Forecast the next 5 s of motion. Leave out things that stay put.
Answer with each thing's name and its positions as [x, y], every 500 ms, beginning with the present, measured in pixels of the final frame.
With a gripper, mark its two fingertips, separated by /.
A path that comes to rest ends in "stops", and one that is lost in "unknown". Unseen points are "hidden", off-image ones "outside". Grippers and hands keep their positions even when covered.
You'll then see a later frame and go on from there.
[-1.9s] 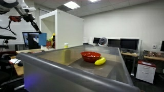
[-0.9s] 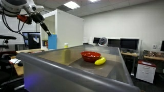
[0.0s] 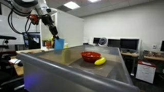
blue box: [59, 47] [60, 50] stops
gripper: [58, 39]/[57, 39] [61, 43]/[60, 43] [62, 43]/[61, 43] [62, 43]/[61, 43] [62, 43]/[60, 43] [61, 39]/[57, 39] [45, 36]/[46, 36] [34, 41]/[37, 40] [30, 51]/[30, 50] [31, 54]/[27, 52] [32, 55]/[27, 53]

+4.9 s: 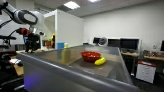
gripper: [32, 55]/[27, 53] [27, 58]/[22, 54] [29, 57]/[24, 54] [33, 54]/[27, 52] [34, 54]/[28, 52] [33, 54]/[29, 53] [33, 53]/[30, 52] [35, 52]/[34, 52] [36, 51]/[36, 51] [36, 50]/[36, 50] [38, 48]/[35, 47]

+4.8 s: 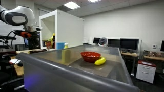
dark brown syrup bottle: [38, 51] [38, 51] [38, 51] [38, 51] [38, 51] [38, 51] [39, 51] [38, 51] [38, 51] [37, 50] [36, 48]
gripper: [37, 49]/[35, 48] [39, 48]/[34, 46] [36, 50]/[30, 48] [34, 51]/[28, 49] [34, 53]/[27, 50] [34, 55]/[28, 52] [35, 55]/[30, 53] [33, 55]/[31, 54] [33, 54]/[31, 54] [31, 53]/[29, 53] [30, 48]/[27, 49]

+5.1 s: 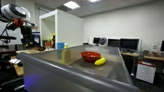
dark brown syrup bottle: [36, 48] [37, 46] [39, 44] [39, 43] [38, 43] [37, 43] [36, 43] [35, 45] [34, 46] stops
gripper: [30, 47]/[28, 48] [34, 42]/[32, 44] [34, 39]/[32, 41] [33, 34]/[31, 37] [32, 33]/[29, 36] [30, 33]/[27, 36] [30, 33]/[26, 36] [31, 34]/[27, 36] [31, 36]/[27, 37] stops

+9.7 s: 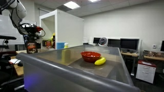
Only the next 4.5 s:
gripper: [32, 38]/[28, 39] [33, 38]/[28, 39] [33, 39]/[27, 39] [35, 39]/[24, 40] [35, 37]/[22, 38] [35, 34]/[23, 36] [36, 35]/[24, 36] [35, 32]/[24, 33] [32, 31]/[21, 30] [31, 34]/[23, 32]

